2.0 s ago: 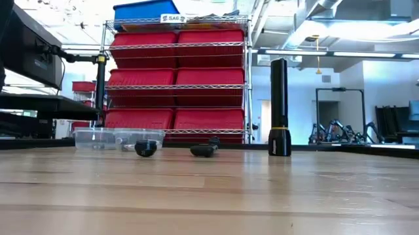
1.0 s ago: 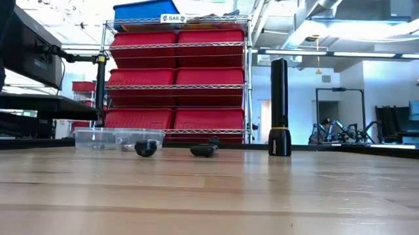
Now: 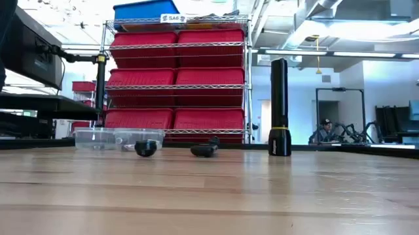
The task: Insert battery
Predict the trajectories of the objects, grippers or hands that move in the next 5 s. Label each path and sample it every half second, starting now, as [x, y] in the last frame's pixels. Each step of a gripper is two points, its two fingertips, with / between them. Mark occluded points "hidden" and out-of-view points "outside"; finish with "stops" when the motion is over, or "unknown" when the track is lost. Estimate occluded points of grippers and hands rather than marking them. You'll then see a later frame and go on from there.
left gripper: outside outside outside outside outside outside [250, 51]/[247, 65] [264, 89]/[260, 99] [275, 115]/[269, 120] [285, 114]/[278, 117] [290, 117]/[284, 120]

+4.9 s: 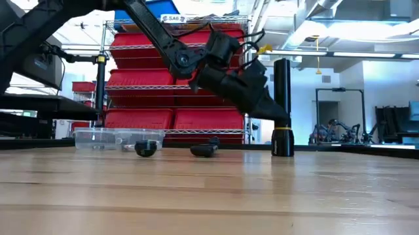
black flashlight with yellow ring: [282, 108] [283, 109] [255, 54] [247, 48] [241, 45] [238, 49] [236, 54] [234, 57] [239, 53] [256, 52] [285, 36]
left gripper: [289, 117]/[282, 120] [295, 116]/[289, 119] [256, 67]/[252, 68] [247, 64]/[242, 64] [238, 62]/[233, 61] [235, 65]/[229, 63] [232, 67]/[225, 65] [229, 69]/[222, 66] [235, 67]/[228, 63] [258, 63]/[251, 63] [290, 42]/[281, 45]
right gripper: outside outside outside outside outside outside outside [270, 25]/[263, 20] [272, 24]/[262, 9] outside outside

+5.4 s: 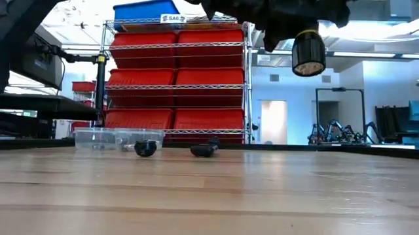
black flashlight with yellow ring: [308, 23] [311, 45] [312, 92] [309, 103] [307, 104] stops
left gripper: [315, 26]/[304, 30] [293, 41]/[286, 59] [234, 55]/[230, 75] [215, 56]/[211, 72] [207, 55]/[203, 66] [200, 54]/[195, 60] [167, 91]/[165, 95] [145, 124]/[143, 125] [139, 143]/[137, 143] [139, 148]/[137, 146] [140, 148]/[138, 146]
right gripper: [300, 3]/[295, 10] [302, 17]/[294, 24] [300, 73]/[292, 71] outside outside outside outside outside outside outside outside

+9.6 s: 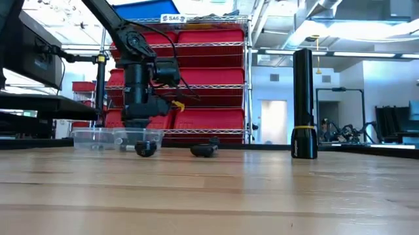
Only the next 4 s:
black and silver battery: [136, 147] [151, 115] [174, 27] [198, 5] [204, 7] [206, 8] [205, 8] [204, 7] [204, 5]
left gripper: [136, 148]/[134, 146] [151, 117]/[149, 116] [174, 31]/[173, 29] [198, 10]/[195, 9] [202, 16]/[209, 11] [206, 14]/[202, 12] [205, 14]/[202, 12] [204, 12]/[201, 11] [204, 11]/[200, 9]

